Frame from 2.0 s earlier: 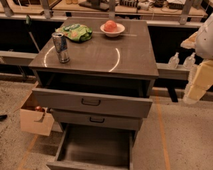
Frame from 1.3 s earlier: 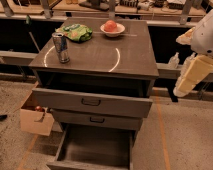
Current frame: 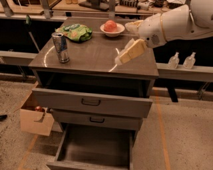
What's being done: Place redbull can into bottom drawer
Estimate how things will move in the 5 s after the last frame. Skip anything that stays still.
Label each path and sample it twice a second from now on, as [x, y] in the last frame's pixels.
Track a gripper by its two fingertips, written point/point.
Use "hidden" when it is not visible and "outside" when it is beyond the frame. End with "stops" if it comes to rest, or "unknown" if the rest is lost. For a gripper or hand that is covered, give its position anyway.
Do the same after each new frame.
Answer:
silver and blue Red Bull can: [61, 47] [61, 47] [61, 47] [61, 47] [61, 47] [61, 47] [61, 47] [69, 46] [79, 47] [81, 55] [86, 66]
white robot gripper with yellow fingers: [117, 62]/[126, 26] [108, 62]/[121, 27] [93, 59]/[107, 29] [78, 56]/[92, 30] [66, 54]/[80, 30] [53, 51]/[67, 30] [51, 45]/[61, 33] [61, 42]/[71, 31] [71, 44]/[81, 32] [74, 51]/[84, 39] [77, 62]/[87, 48]

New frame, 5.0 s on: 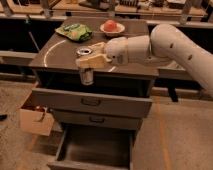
silver and blue Red Bull can: [86, 66] [89, 85] [92, 99] [93, 107] [93, 107] [93, 115] [92, 124] [90, 132] [90, 138] [92, 140] [94, 141]
white robot gripper with yellow fingers: [77, 62]/[87, 48] [79, 82]/[89, 69] [81, 98]/[91, 85] [82, 106]/[91, 93] [82, 106]/[91, 94] [83, 115]/[91, 103] [83, 124]/[91, 112] [82, 133]/[89, 121] [82, 141]/[88, 129] [85, 143]/[90, 132] [87, 143]/[92, 132]

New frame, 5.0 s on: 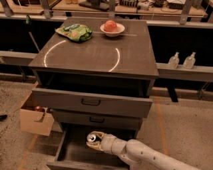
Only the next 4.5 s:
silver and blue Red Bull can: [94, 141] [94, 142] [94, 144] [94, 145] [97, 143] [99, 142] [100, 142] stops
white robot gripper with yellow fingers: [87, 143]/[92, 132] [87, 145]/[92, 134] [87, 146]/[92, 136] [88, 147]/[92, 138] [91, 146]/[96, 137] [94, 144]/[98, 136] [94, 144]/[99, 136] [96, 150]/[105, 135] [98, 155]/[112, 134] [99, 158]/[116, 133]

